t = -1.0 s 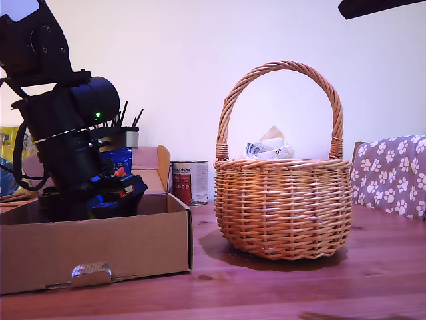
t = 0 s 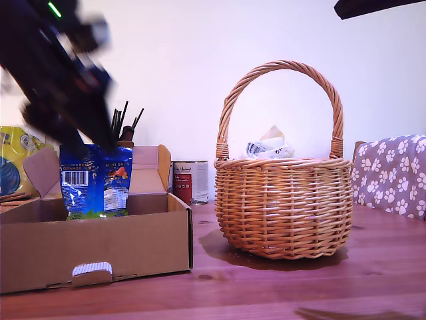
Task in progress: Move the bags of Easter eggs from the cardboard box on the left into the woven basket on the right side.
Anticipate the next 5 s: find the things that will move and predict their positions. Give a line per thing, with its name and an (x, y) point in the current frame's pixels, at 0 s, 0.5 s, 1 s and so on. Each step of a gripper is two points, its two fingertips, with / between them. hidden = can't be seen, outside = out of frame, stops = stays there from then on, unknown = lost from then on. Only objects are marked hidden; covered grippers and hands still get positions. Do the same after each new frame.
blue and green Easter egg bag: (96, 193) (96, 193) (96, 193) (96, 192) (96, 191) (100, 197) (104, 201) (109, 178) (106, 120) (138, 90) (223, 61)
open cardboard box: (95, 220) (95, 220) (95, 220) (95, 220) (95, 220) (95, 220) (97, 222) (102, 224) (104, 224) stops
robot's left gripper: (81, 155)/(110, 152) (77, 98)/(98, 105) (87, 100)/(108, 112) (90, 160)/(106, 165) (99, 172)/(116, 176) (98, 211)/(116, 217) (109, 217)/(115, 220) (119, 200)/(121, 200) (118, 121)/(120, 120) (154, 101)/(155, 100) (257, 30)/(260, 29)
robot's right gripper: (332, 15)/(333, 15) (332, 15)/(333, 16) (331, 25)/(331, 25) (331, 33)/(331, 33) (331, 33)/(331, 33) (331, 33)/(331, 33) (331, 33)/(331, 33) (336, 35)/(336, 35) (380, 42)/(380, 42) outside outside

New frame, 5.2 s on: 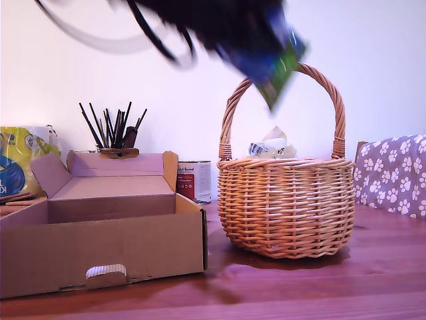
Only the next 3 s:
blue and green Easter egg bag: (257, 49) (271, 89) (279, 121) (285, 123) (296, 125) stops
white Easter egg bag: (270, 153) (269, 155) (269, 164) stops
robot's left gripper: (275, 59)/(278, 58) (284, 99)/(287, 98) (292, 131)/(295, 129) (276, 127)/(319, 117) (240, 105)/(283, 98) (216, 68)/(219, 67) (65, 45)/(66, 44)

